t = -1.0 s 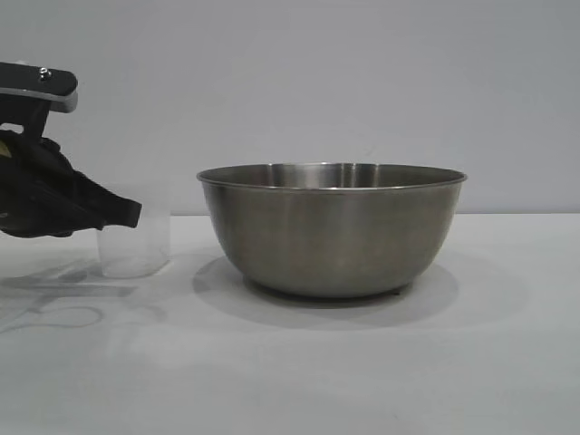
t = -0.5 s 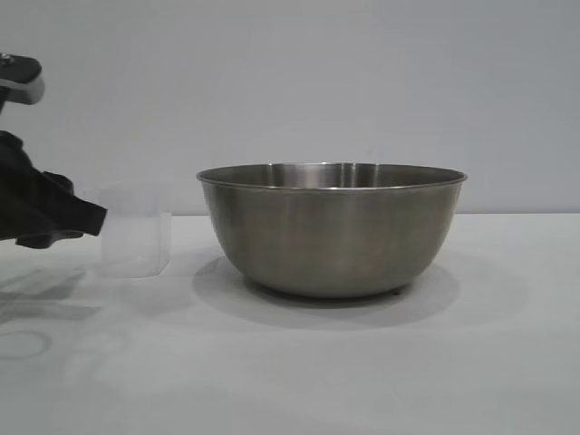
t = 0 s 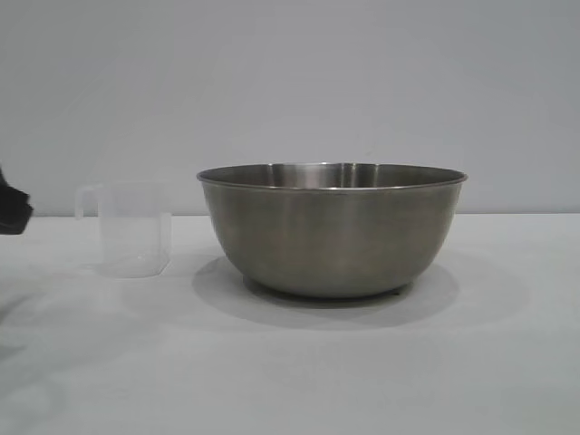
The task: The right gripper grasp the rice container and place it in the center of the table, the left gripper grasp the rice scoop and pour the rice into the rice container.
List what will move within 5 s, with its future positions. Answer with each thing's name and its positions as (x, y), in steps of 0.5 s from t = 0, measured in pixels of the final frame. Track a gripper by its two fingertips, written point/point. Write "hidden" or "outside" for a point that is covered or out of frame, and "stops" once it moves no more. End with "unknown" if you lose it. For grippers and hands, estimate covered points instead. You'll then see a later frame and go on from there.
black robot gripper: (27, 220)/(25, 199) outside (22, 204)/(6, 240) (68, 142)/(16, 144) (85, 35)/(5, 52) outside outside outside outside outside outside

